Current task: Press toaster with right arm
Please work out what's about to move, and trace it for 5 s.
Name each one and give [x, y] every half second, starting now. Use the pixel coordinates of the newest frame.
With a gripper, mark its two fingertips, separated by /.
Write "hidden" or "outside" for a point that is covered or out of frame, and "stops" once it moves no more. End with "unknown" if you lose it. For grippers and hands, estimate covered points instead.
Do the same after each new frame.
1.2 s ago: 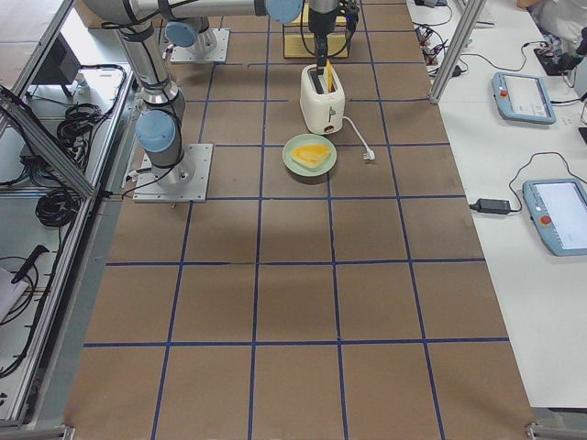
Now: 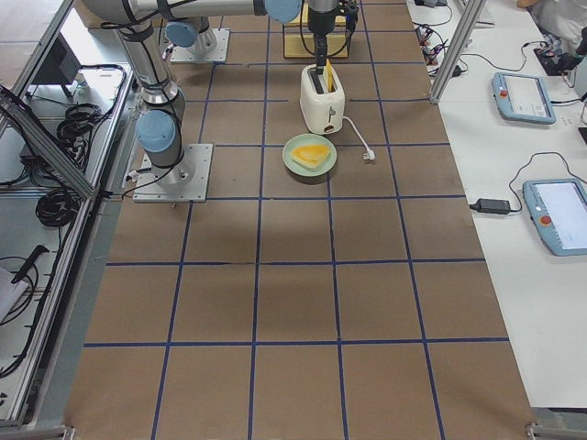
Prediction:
black robot gripper: [319, 74]/[319, 72] [317, 73]/[317, 72] [318, 74]/[318, 73] [318, 75]/[320, 74] [321, 77]/[323, 76] [333, 84]/[334, 84] [338, 93]/[340, 93] [338, 104]/[339, 104] [337, 108]/[339, 108] [334, 112]/[336, 112] [332, 116]/[334, 116]

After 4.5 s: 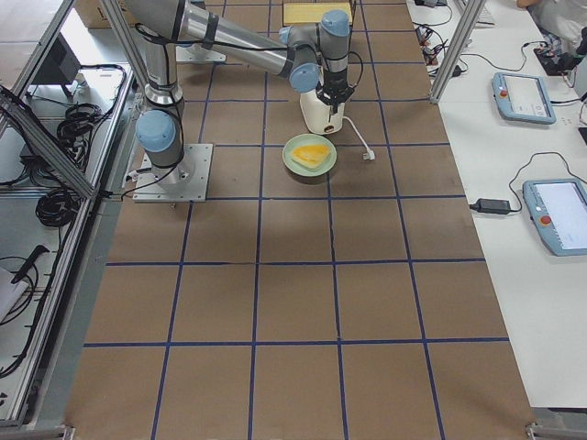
black robot gripper: [334, 113]/[336, 113] [332, 117]/[334, 117] [331, 120]/[333, 120] [331, 122]/[333, 122] [331, 123]/[333, 123] [331, 124]/[333, 124] [333, 120]/[335, 120] [335, 116]/[337, 116] [331, 99]/[333, 99] [326, 79]/[328, 79] [322, 70]/[324, 69]

